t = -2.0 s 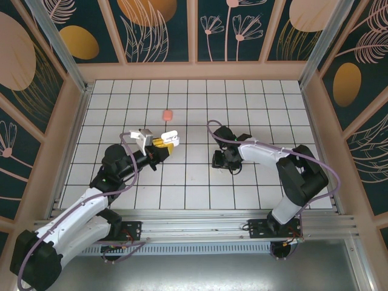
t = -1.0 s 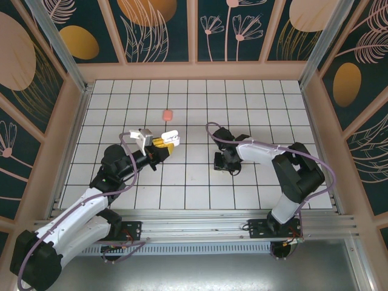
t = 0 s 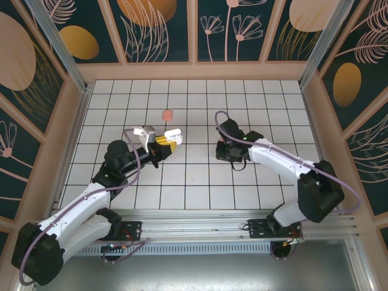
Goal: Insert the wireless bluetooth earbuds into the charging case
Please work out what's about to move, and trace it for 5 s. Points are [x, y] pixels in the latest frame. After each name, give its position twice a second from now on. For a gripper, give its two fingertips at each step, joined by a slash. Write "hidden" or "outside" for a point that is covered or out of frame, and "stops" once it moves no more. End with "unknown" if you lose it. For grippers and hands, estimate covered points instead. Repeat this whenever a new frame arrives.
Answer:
white charging case: [174, 136] [180, 130] [188, 127] [190, 126] [189, 125] [190, 123] [190, 122] [190, 123] [190, 124] [190, 125] [190, 127]
robot's left gripper: [172, 140]/[174, 142] [179, 133]/[181, 135] [189, 131]/[191, 133] [189, 127]/[191, 130] [189, 127]/[191, 129] [189, 126]/[191, 128] [189, 125]/[191, 128] [189, 126]/[191, 128] [189, 126]/[191, 129] [188, 127]/[191, 129] [188, 130]/[191, 132]
robot's right gripper: [220, 155]/[224, 156] [226, 131]/[228, 132] [210, 122]/[212, 122] [194, 120]/[196, 119] [189, 119]/[191, 119] [187, 120]/[190, 120] [186, 122]/[188, 122] [185, 123]/[189, 123] [185, 123]/[190, 123] [186, 124]/[189, 124] [187, 127]/[191, 128]

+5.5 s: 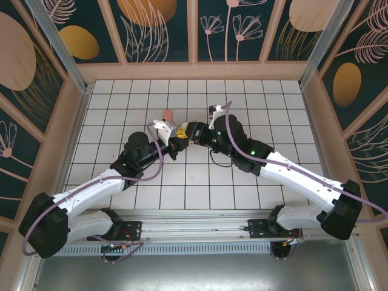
white charging case: [190, 129] [189, 129] [188, 127] [189, 126] [195, 127] [200, 129] [202, 131] stops
white earbud: hidden hidden hidden hidden [199, 127] [205, 130] stops
robot's left gripper: [188, 130]/[191, 133] [187, 130]/[189, 133] [187, 128]/[189, 131] [187, 128]/[189, 131] [193, 128]/[195, 131] [198, 131]/[200, 134] [201, 132]/[202, 135] stops
robot's right gripper: [187, 127]/[192, 129] [187, 127]/[193, 129] [186, 124]/[192, 126] [188, 120]/[195, 121] [206, 112]/[214, 115] [211, 116]/[220, 119] [204, 120]/[211, 122] [200, 122]/[207, 124] [205, 120]/[211, 121] [209, 116]/[216, 117] [200, 122]/[207, 124]

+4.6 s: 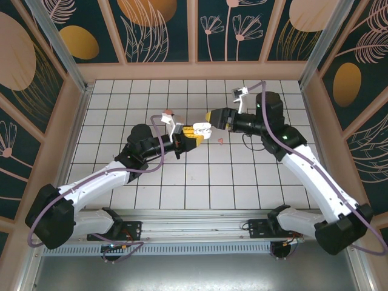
white charging case: [202, 131] [202, 132] [202, 133] [202, 134] [203, 133] [203, 131] [202, 129] [207, 125] [213, 123] [210, 125] [209, 126]
robot's left gripper: [200, 133]/[202, 136] [200, 134]/[202, 137] [202, 134]/[203, 137] [201, 135]/[202, 138] [201, 132]/[202, 135] [201, 130]/[202, 133] [201, 129]/[202, 131] [191, 121]/[198, 134] [169, 118]/[187, 128] [159, 126]/[180, 133] [155, 128]/[176, 133]
robot's right gripper: [207, 116]/[214, 117] [199, 124]/[205, 125] [200, 127]/[205, 126] [211, 126]/[217, 122] [212, 132]/[217, 129] [208, 132]/[210, 129] [207, 131]/[207, 130] [211, 126]/[212, 126] [219, 124]/[221, 125] [210, 125]/[212, 127] [207, 124]/[211, 127]

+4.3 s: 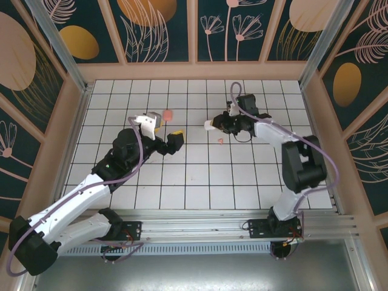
pink charging case: [167, 115] hidden hidden hidden hidden hidden [167, 115] hidden hidden hidden [192, 151]
robot's left gripper: [163, 123]/[182, 131] [157, 128]/[178, 134] [156, 126]/[176, 130] [163, 104]/[181, 105] [156, 104]/[171, 103] [160, 112]/[172, 111] [160, 116]/[169, 115] [161, 121]/[168, 121] [176, 125]/[183, 126] [186, 144]/[193, 148] [191, 151]/[196, 157]
robot's right gripper: [213, 124]/[215, 126] [208, 125]/[210, 126] [209, 123]/[215, 126] [214, 122]/[221, 125] [226, 132]/[233, 135] [228, 131]/[236, 134] [228, 130]/[236, 134] [230, 133]/[238, 137] [230, 142]/[238, 146] [227, 150]/[234, 154] [212, 156]/[218, 160]

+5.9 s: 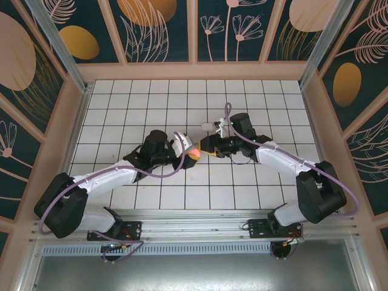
pink charging case: [193, 153] [196, 152] [204, 144] [209, 132] [210, 127] [209, 126] [208, 124] [207, 122] [205, 124] [202, 129] [198, 133]
robot's left gripper: [194, 150]/[198, 158] [197, 149]/[200, 157] [194, 141]/[201, 154] [195, 128]/[200, 137] [200, 128]/[201, 133] [203, 128]/[205, 132] [205, 126]/[205, 128] [201, 121]/[202, 124] [200, 124]/[201, 127] [197, 129]/[198, 133] [194, 135]/[195, 138]
robot's right gripper: [198, 148]/[203, 151] [194, 153]/[199, 155] [201, 148]/[203, 149] [211, 129]/[212, 129] [210, 128]/[210, 127] [209, 128]/[210, 127] [209, 124]/[209, 123] [211, 122]/[215, 121] [214, 128]/[219, 124] [206, 131]/[211, 127] [202, 131]/[206, 126]

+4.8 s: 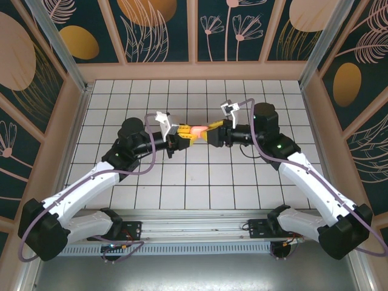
pink charging case: [199, 132] [197, 134] [195, 133] [193, 132] [190, 134] [187, 137] [187, 140] stops
pink earbud: hidden hidden [221, 141] [221, 141] [221, 141] [221, 141] [221, 141] [221, 142] [221, 144] [220, 148] [217, 156]
robot's left gripper: [195, 132]/[196, 135] [193, 137]/[194, 140] [191, 136]/[192, 139] [188, 134]/[190, 137] [185, 137]/[187, 140] [183, 141]/[184, 143] [182, 143]/[184, 145] stops
robot's right gripper: [202, 133]/[207, 129] [201, 129]/[206, 125] [202, 127]/[207, 123] [211, 119]/[218, 117] [224, 131]/[231, 133] [215, 138]/[224, 138] [216, 142]/[224, 142] [216, 142]/[223, 141] [218, 141]/[221, 141] [219, 146]/[222, 146] [215, 154]/[220, 153]

